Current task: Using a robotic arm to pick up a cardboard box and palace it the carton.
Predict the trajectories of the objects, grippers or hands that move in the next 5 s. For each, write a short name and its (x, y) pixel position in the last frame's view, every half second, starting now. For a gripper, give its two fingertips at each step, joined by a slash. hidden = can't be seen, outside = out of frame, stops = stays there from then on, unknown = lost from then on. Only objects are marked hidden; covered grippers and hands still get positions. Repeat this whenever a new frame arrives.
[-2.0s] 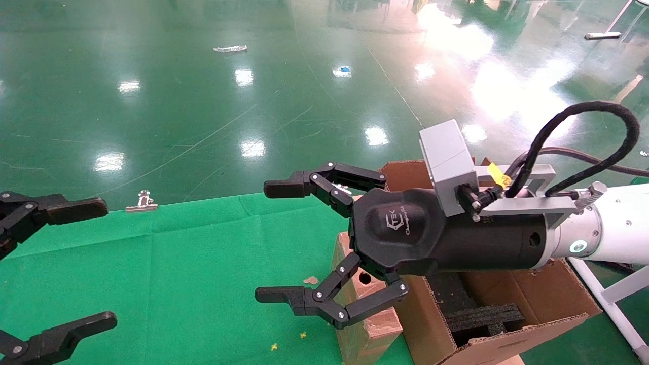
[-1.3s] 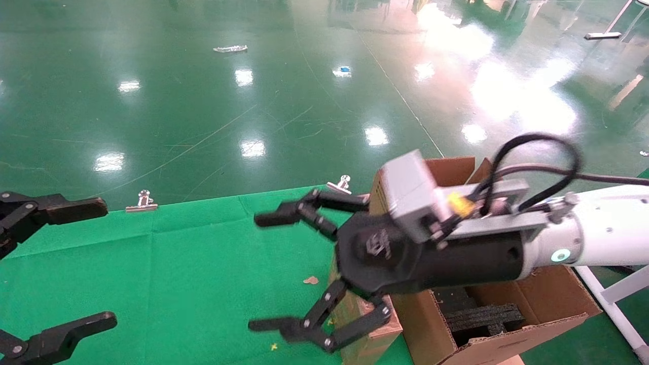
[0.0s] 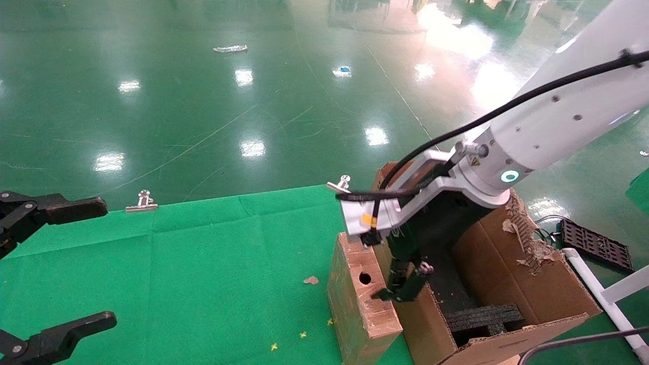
small brown cardboard box: (362, 298) (362, 298) (362, 298) (363, 298) (366, 297) (366, 283) (343, 219) (421, 114) (502, 183) (517, 230) (507, 246)
robot's left gripper: outside/(23, 257) outside/(23, 257) outside/(23, 257) outside/(23, 257) outside/(24, 257) (36, 359)/(32, 262) (51, 330)/(48, 277) (56, 308)/(55, 293) (56, 303)/(56, 298) (56, 309)/(55, 293) (51, 333)/(47, 275)
robot's right gripper: (369, 301)/(354, 251) (387, 300)/(376, 252) (356, 291)/(377, 255) (347, 303)/(373, 272) (357, 309)/(381, 279) (366, 312)/(383, 289) (350, 247)/(358, 238) (418, 125)/(424, 121) (501, 185)/(508, 182) (517, 227)/(524, 225) (512, 243)/(519, 241)

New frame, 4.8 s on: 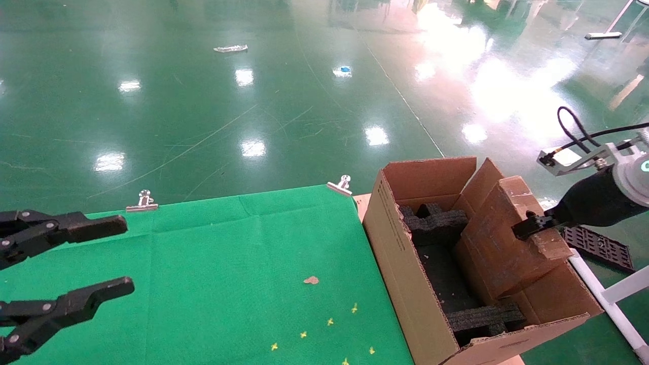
small brown cardboard box: (512, 240) (499, 254) (485, 255) (483, 255) (484, 268) (476, 272) (467, 274) stops
robot's left gripper: (54, 322)/(52, 283) (42, 350)/(38, 266) outside/(25, 258) stops
robot's right gripper: (516, 236)/(524, 234) (498, 252)/(505, 250) (482, 257)/(488, 255) (482, 259)/(488, 257) (482, 258)/(495, 253) (470, 220)/(493, 212) (471, 125)/(502, 112) (442, 114)/(470, 97) (372, 148)/(393, 123) (318, 189)/(333, 152) (281, 244)/(290, 185)

